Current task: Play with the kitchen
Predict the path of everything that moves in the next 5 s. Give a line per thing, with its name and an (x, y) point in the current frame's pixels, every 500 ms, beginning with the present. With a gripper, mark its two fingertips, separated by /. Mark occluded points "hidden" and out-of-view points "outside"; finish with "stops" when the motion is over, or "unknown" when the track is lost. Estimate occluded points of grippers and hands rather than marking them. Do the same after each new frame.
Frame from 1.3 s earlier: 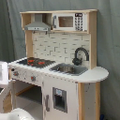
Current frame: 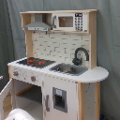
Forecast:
gripper: outside/(1, 76) outside outside outside outside outside outside outside/(7, 53) (12, 46)/(20, 49) (15, 40)/(24, 43) (19, 36)/(27, 38)

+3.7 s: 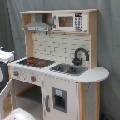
gripper: (3, 49)/(12, 52) (13, 44)/(21, 47) (17, 39)/(25, 41) (20, 34)/(29, 36) (23, 31)/(32, 32) (26, 27)/(36, 28) (32, 26)/(41, 27) (38, 27)/(48, 28) (43, 27)/(53, 27) (47, 27)/(57, 27) (49, 28)/(59, 28)

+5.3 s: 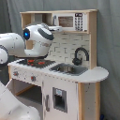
white toy microwave door: (70, 22) (70, 22) (69, 22) (69, 22) (69, 22) (68, 22) stops
gripper: (50, 29)/(59, 28) (49, 27)/(59, 27) (50, 26)/(59, 26) (54, 26)/(54, 26) (52, 26)/(52, 26) (51, 26)/(51, 26) (50, 26)/(50, 26) (49, 26)/(49, 26) (43, 25)/(54, 26) (33, 18)/(44, 19) (25, 13)/(36, 14)

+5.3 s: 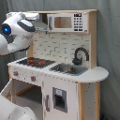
gripper: (23, 12)/(34, 13) (20, 11)/(31, 12) (19, 10)/(30, 12) (19, 10)/(30, 12) (19, 10)/(29, 12) (19, 11)/(29, 14) (21, 13)/(30, 17) (22, 14)/(31, 19) (21, 14)/(30, 20) (21, 14)/(29, 21) (20, 13)/(28, 21)

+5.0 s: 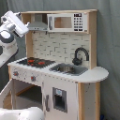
gripper: (20, 13)/(28, 21) (21, 13)/(28, 22) (24, 14)/(31, 23) (29, 14)/(34, 24) (34, 14)/(38, 25) (37, 18)/(39, 23) (40, 22)/(40, 22) (44, 24)/(44, 24) (52, 24)/(52, 24) (52, 27)/(52, 27) (52, 29)/(52, 29)

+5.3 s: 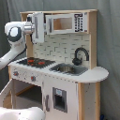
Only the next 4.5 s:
gripper: (51, 27)/(51, 27) (52, 28)/(52, 28) (51, 26)/(51, 27) (48, 20)/(50, 33) (38, 21)/(40, 33) (28, 22)/(31, 34) (19, 26)/(22, 38) (11, 31)/(16, 42) (4, 39)/(10, 48) outside/(2, 53)

